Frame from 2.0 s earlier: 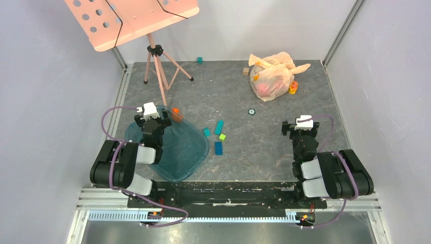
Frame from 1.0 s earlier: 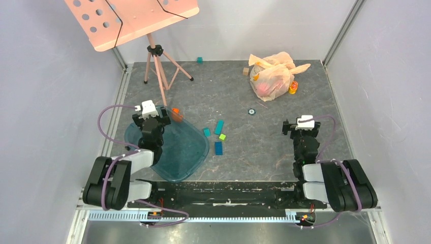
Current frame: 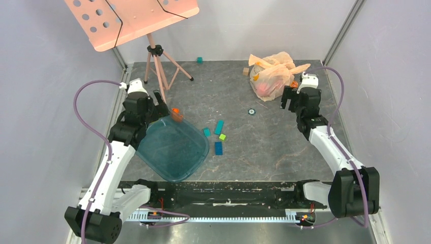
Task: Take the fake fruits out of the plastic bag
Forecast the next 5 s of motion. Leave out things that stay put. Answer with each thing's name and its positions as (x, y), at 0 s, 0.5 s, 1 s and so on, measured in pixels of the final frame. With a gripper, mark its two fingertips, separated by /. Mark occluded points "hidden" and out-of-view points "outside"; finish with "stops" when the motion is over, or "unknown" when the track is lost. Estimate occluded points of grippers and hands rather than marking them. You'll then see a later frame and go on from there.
banana-print plastic bag: (272, 77) (272, 77) (272, 77) (272, 77) (272, 77) (271, 77) (269, 77) (264, 73) (263, 73) (256, 92) (255, 116)
robot's left gripper: (146, 112)/(165, 106) (132, 121)/(152, 113) (136, 119)/(156, 112) (134, 120)/(154, 112) (129, 122)/(149, 113) (135, 122)/(155, 114) (136, 122)/(156, 114) (135, 122)/(154, 114) (135, 123)/(155, 115) stops
robot's right gripper: (284, 99)/(305, 101) (279, 100)/(299, 101) (285, 91)/(304, 94) (293, 79)/(311, 83) (290, 67)/(307, 71) (277, 67)/(293, 69) (277, 74)/(289, 77) (272, 69)/(272, 69) (277, 58)/(277, 58) (255, 83)/(255, 83) (263, 105)/(263, 105)

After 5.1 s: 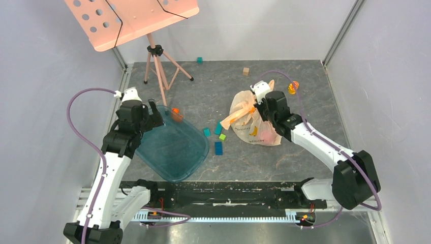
banana-print plastic bag: (255, 119) (253, 124) (247, 129) (246, 131) (246, 131) (244, 129) (241, 127) (236, 127) stops
long teal block: (219, 127) (219, 127) (219, 127) hidden hidden hidden (213, 137) stops
robot's left gripper: (139, 122)/(159, 116) (170, 110)/(189, 106) (221, 113)/(238, 111) (235, 117)/(250, 114) (242, 117)/(242, 117) (225, 112)/(225, 112) (205, 114)/(205, 114) (200, 116)/(200, 116) stops
robot's right gripper: (263, 108)/(263, 108) (259, 119)/(259, 119) (252, 124)/(252, 124) (251, 125)/(251, 125) (251, 125)/(251, 125) (257, 123)/(257, 123) (273, 119)/(273, 119) (265, 120)/(281, 117) (248, 109)/(260, 96) (245, 117)/(252, 105) (253, 107)/(253, 107)

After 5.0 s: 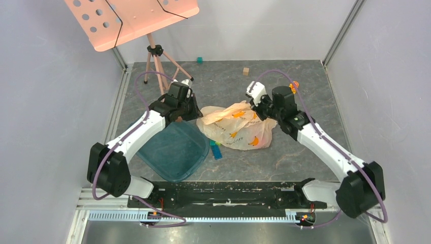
banana-print plastic bag: (237, 126) (236, 125) (236, 125) (237, 124) (237, 124) (238, 125) (238, 123) (238, 123) (239, 120) (237, 92) (238, 101)
robot's left gripper: (202, 116)/(202, 116) (197, 119)/(197, 119) (191, 110)/(205, 108) (201, 105)/(217, 117) (210, 99)/(222, 116) (217, 97)/(227, 113) (220, 98)/(220, 98) (218, 97)/(218, 97) (219, 96)/(219, 96) (217, 53)/(217, 53) (217, 82)/(217, 82)
robot's right gripper: (251, 107)/(251, 107) (271, 107)/(271, 107) (266, 109)/(266, 109) (264, 105)/(264, 105) (262, 107)/(262, 107) (262, 108)/(262, 108) (266, 106)/(266, 106) (253, 114)/(267, 103) (249, 99)/(255, 93) (263, 56)/(263, 56) (267, 86)/(267, 86)

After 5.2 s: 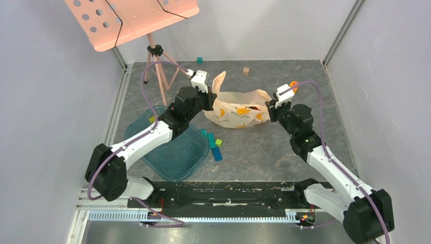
robot's left gripper: (216, 94)/(216, 94) (211, 92)/(219, 94) (215, 96)/(224, 100) (214, 95)/(226, 100) (217, 93)/(217, 93) (215, 95)/(215, 95) (213, 96)/(213, 96) (201, 87)/(215, 91) (228, 98)/(228, 98) (247, 116)/(247, 116) (253, 110)/(253, 110)
robot's right gripper: (266, 101)/(267, 101) (260, 98)/(273, 91) (257, 84)/(268, 78) (240, 79)/(247, 76) (237, 75)/(237, 75) (237, 89)/(237, 89) (243, 100)/(243, 100) (245, 103)/(245, 103) (244, 107)/(244, 107) (249, 110)/(249, 110) (251, 112)/(251, 112)

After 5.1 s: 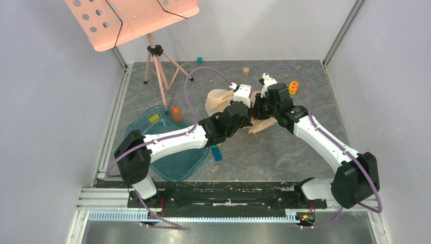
robot's left gripper: (252, 111)/(252, 111) (246, 121)/(246, 121) (237, 126)/(237, 126) (232, 124)/(232, 124) (232, 122)/(232, 122) (234, 118)/(234, 118) (234, 117)/(234, 117) (231, 113)/(231, 113) (230, 114)/(230, 114) (229, 113)/(229, 113) (224, 111)/(224, 111)
robot's right gripper: (251, 112)/(251, 112) (255, 112)/(255, 112) (266, 107)/(266, 107) (267, 96)/(267, 96) (261, 100)/(262, 100) (258, 133)/(259, 133) (244, 140)/(245, 140) (237, 123)/(237, 123) (240, 108)/(240, 108) (239, 107)/(239, 107) (255, 121)/(256, 121)

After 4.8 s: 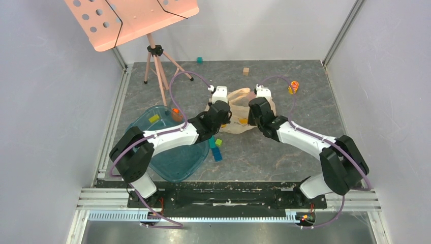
robot's left gripper: (225, 111)/(225, 111) (222, 112)/(222, 112) (218, 108)/(218, 108) (219, 104)/(219, 104) (215, 92)/(222, 92) (223, 82)/(229, 83) (209, 88)/(217, 89) (198, 90)/(207, 91) (193, 87)/(200, 88) (205, 84)/(208, 85) (239, 104)/(239, 104)
robot's right gripper: (251, 116)/(251, 116) (262, 124)/(262, 124) (255, 124)/(257, 123) (249, 121)/(251, 121) (245, 110)/(250, 109) (242, 101)/(252, 93) (246, 120)/(252, 108) (246, 115)/(249, 111) (248, 101)/(248, 101) (245, 89)/(245, 89) (245, 91)/(245, 91)

